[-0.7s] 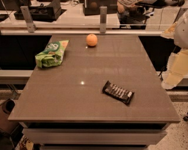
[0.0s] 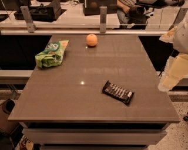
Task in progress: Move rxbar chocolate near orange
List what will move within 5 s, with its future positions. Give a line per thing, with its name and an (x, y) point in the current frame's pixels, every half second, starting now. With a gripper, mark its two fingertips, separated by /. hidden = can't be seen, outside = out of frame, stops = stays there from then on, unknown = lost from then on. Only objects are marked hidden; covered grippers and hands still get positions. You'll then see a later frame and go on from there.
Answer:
black rxbar chocolate bar: (118, 93) (118, 93) (118, 93) (118, 93) (118, 93) (118, 93) (118, 93) (118, 93) (117, 94) (116, 94) (118, 85)
white robot gripper with cream fingers: (159, 88)/(160, 39) (149, 96)/(154, 50) (139, 105)/(147, 61) (129, 111)/(141, 71) (121, 112)/(134, 75) (115, 113)/(129, 77) (113, 109)/(125, 80) (112, 103)/(121, 83) (112, 99)/(118, 85) (112, 96)/(116, 86) (114, 88)/(119, 78)

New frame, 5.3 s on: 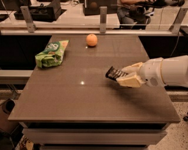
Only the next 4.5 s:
black rxbar chocolate bar: (121, 77) (122, 62) (120, 49) (118, 42) (117, 40) (116, 39) (115, 39) (115, 42) (114, 46) (117, 50)
white robot gripper with cream fingers: (117, 79)/(122, 70) (118, 65)/(123, 56) (117, 50)/(123, 42) (116, 43)/(121, 36) (115, 41)/(120, 35) (114, 41)/(119, 34) (113, 41)/(118, 34) (112, 41)/(118, 34) (111, 42)/(118, 34) (107, 51)/(127, 28)

